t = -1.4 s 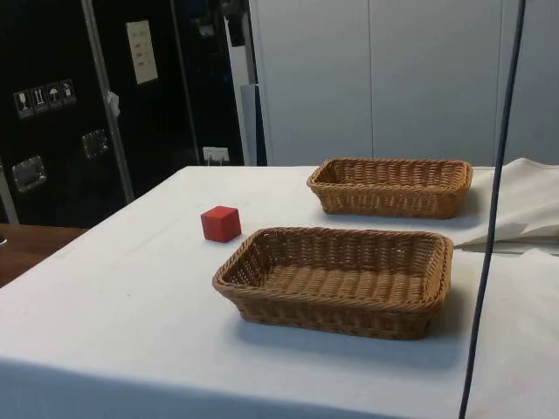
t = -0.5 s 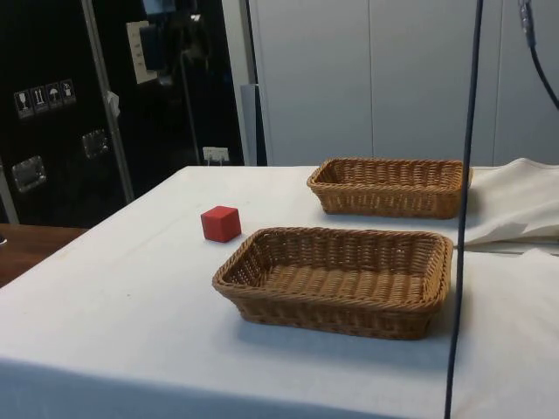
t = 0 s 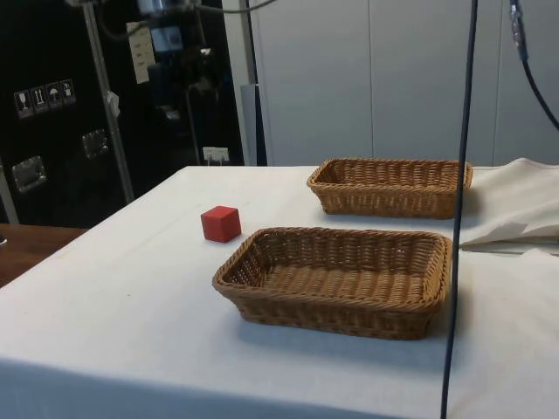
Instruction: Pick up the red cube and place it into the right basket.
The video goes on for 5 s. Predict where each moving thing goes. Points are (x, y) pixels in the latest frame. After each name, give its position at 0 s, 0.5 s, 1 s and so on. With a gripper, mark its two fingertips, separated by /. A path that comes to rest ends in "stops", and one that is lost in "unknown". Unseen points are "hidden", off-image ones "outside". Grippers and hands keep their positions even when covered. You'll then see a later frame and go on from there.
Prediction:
red cube: (221, 224) (221, 224) (221, 224) (221, 224) (221, 224) (221, 224) (221, 223) (222, 220) (224, 206) (224, 181) (223, 158)
black two-finger gripper: (176, 132)/(210, 114) (185, 152)/(217, 135) (195, 172)/(224, 157) (199, 196)/(227, 180) (200, 215)/(229, 198) (202, 226)/(234, 209) (206, 229)/(235, 212) (209, 227)/(233, 212) (214, 215)/(233, 201) (216, 190)/(233, 177) (215, 167)/(230, 155)

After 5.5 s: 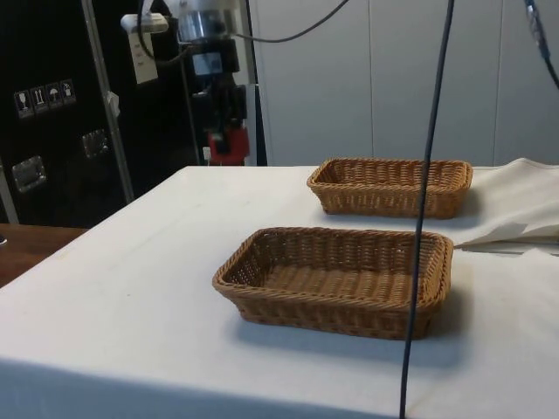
red cube: (229, 145) (251, 142) (279, 136) (304, 134) (321, 134) (345, 142) (369, 152) (380, 165) (380, 177) stops
black two-finger gripper: (224, 152)/(235, 141) (246, 149)/(256, 139) (276, 145)/(284, 134) (300, 143)/(307, 132) (319, 143)/(324, 132) (343, 150)/(348, 139) (368, 161)/(371, 148) (378, 173)/(381, 160) (378, 181)/(382, 165) (376, 184)/(382, 164) (370, 169)/(377, 155)

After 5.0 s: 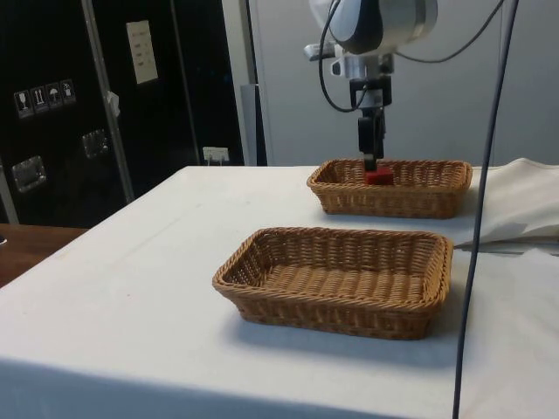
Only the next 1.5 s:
black two-finger gripper: (370, 169)/(377, 155) (366, 154)/(369, 141) (350, 137)/(352, 127) (333, 124)/(337, 115)

